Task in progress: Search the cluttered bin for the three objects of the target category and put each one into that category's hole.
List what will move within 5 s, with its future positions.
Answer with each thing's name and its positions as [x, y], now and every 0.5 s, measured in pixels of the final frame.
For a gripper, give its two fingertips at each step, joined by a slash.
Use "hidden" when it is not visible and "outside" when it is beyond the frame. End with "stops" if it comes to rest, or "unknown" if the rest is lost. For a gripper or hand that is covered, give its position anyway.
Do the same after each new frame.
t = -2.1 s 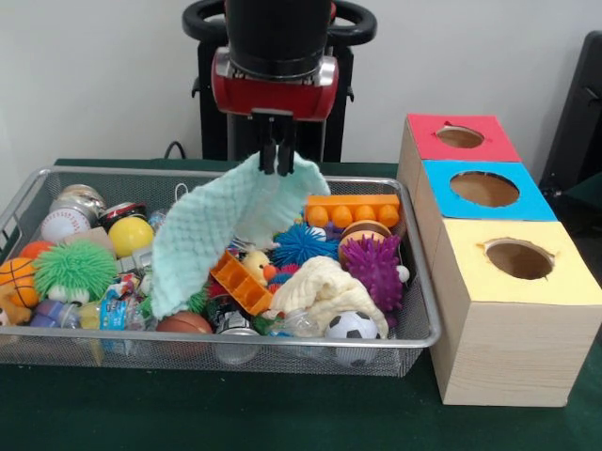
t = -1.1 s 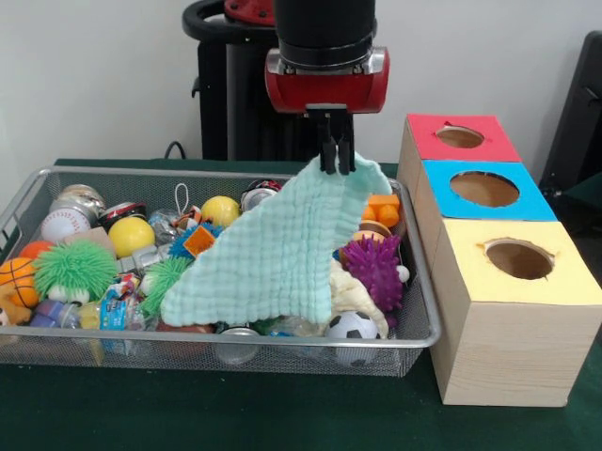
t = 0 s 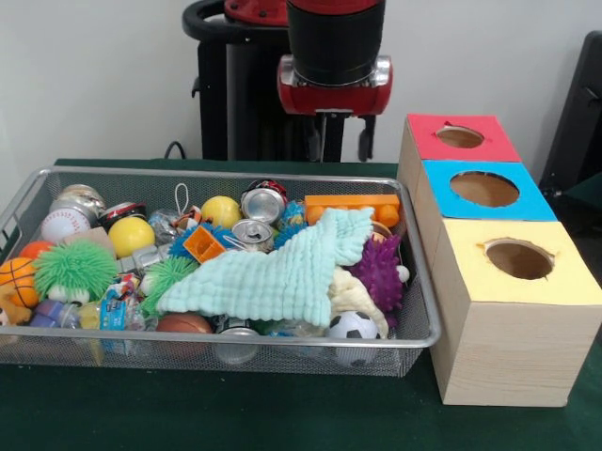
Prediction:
gripper: [351, 159]/[313, 159] [253, 167]/[215, 162] [188, 194]/[148, 186] [118, 220]/[77, 211] [101, 228]/[59, 217] [91, 255]/[48, 245] [90, 252]/[49, 242] [87, 239]/[49, 229] [93, 252]/[56, 243] [67, 248]/[30, 239] [40, 246]/[3, 236]

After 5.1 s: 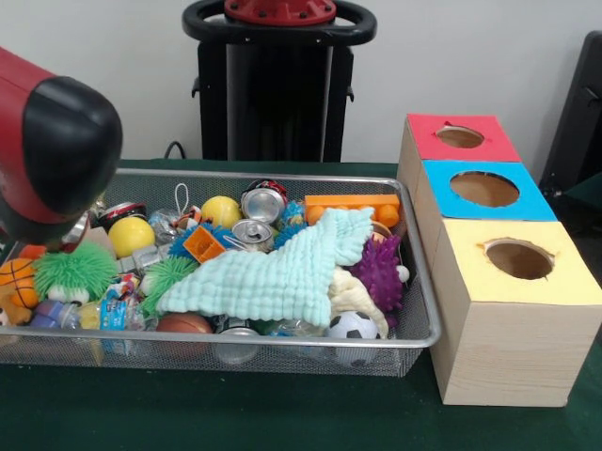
gripper: [36, 250]/outside [53, 244]/[18, 237] [65, 232]/[30, 226] [79, 239]/[42, 234] [85, 244]/[48, 240] [90, 247]/[53, 243] [95, 254]/[57, 251] [90, 275]/[52, 273] [103, 271]/[65, 270] [107, 270]/[70, 269] [114, 274]/[77, 273]

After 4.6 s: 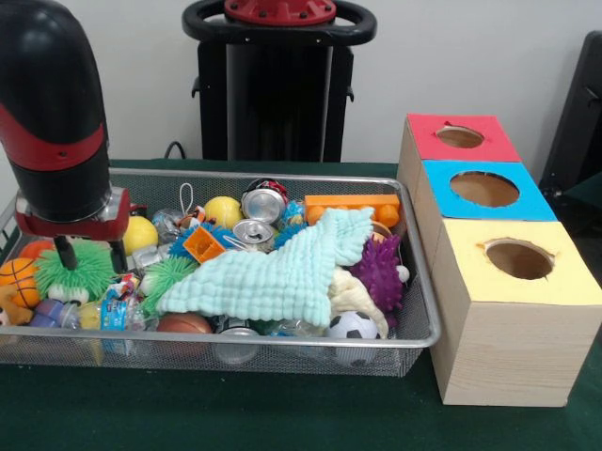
gripper: [107, 270]/[71, 269] [116, 275]/[79, 274] [127, 280]/[89, 280] [127, 280]/[89, 280] [127, 280]/[90, 280] [129, 280]/[92, 280] [146, 278]/[108, 279] [169, 278]/[131, 280] [214, 274]/[176, 278] [234, 272]/[198, 276] [240, 278]/[205, 283]

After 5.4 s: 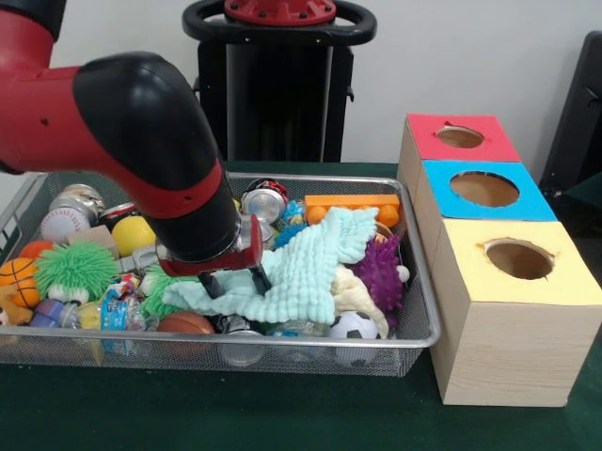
mint green cloth: [279, 274] [281, 274] [278, 274] [256, 275] [213, 271] [185, 252] [167, 217] [140, 207] [112, 239] stops
orange building block: hidden hidden hidden hidden hidden hidden [200, 271] [203, 270] [211, 268] [218, 269] [218, 269]
gripper: [253, 293]/[219, 299] [239, 296]/[235, 297] [235, 296]/[235, 296] [189, 282]/[189, 282] [129, 268]/[129, 268] [107, 233]/[107, 233] [101, 168]/[101, 168] [66, 146]/[62, 145] [56, 166]/[13, 160] [82, 173]/[40, 169] [153, 166]/[115, 169]

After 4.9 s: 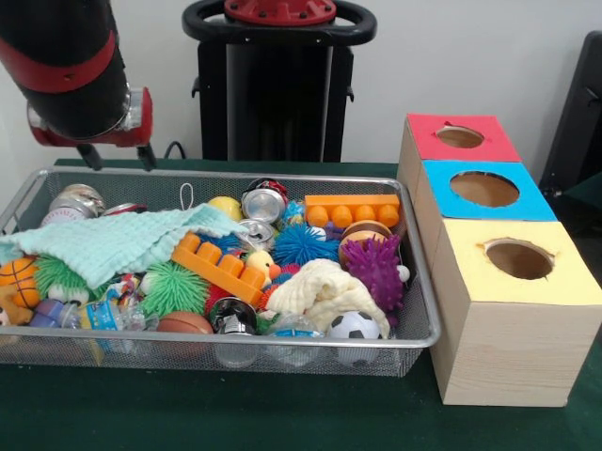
gripper: [135, 168]/[96, 169] [194, 194]/[158, 199] [250, 245]/[215, 252] [296, 233]/[264, 241] [322, 215]/[291, 223] [328, 166]/[298, 171] [323, 174]/[293, 176] [331, 182]/[302, 183] [348, 183]/[320, 184] [363, 184]/[334, 185] [346, 190]/[317, 191]

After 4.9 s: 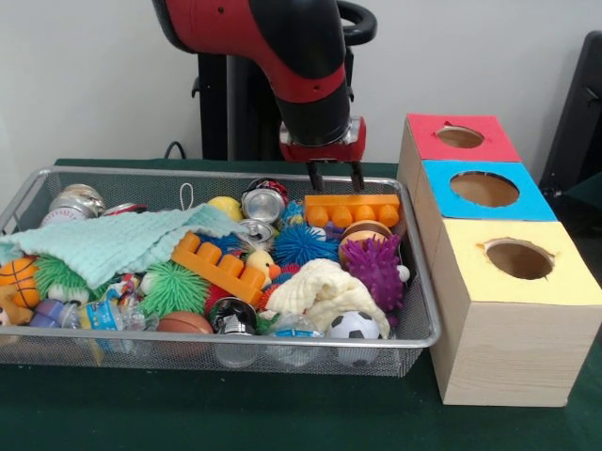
orange building block: [352, 210] [343, 210] [341, 213] [340, 224] [334, 225] [317, 233] [303, 260] [308, 261] [304, 245] [305, 250] [306, 253]
gripper: [348, 189]/[319, 189] [332, 195]/[302, 196] [330, 198]/[300, 200] [327, 212]/[298, 214] [333, 222]/[303, 226] [329, 258]/[296, 261] [320, 281]/[285, 285] [330, 280]/[294, 284] [311, 247]/[278, 251] [286, 208]/[253, 211] [258, 208]/[222, 210]

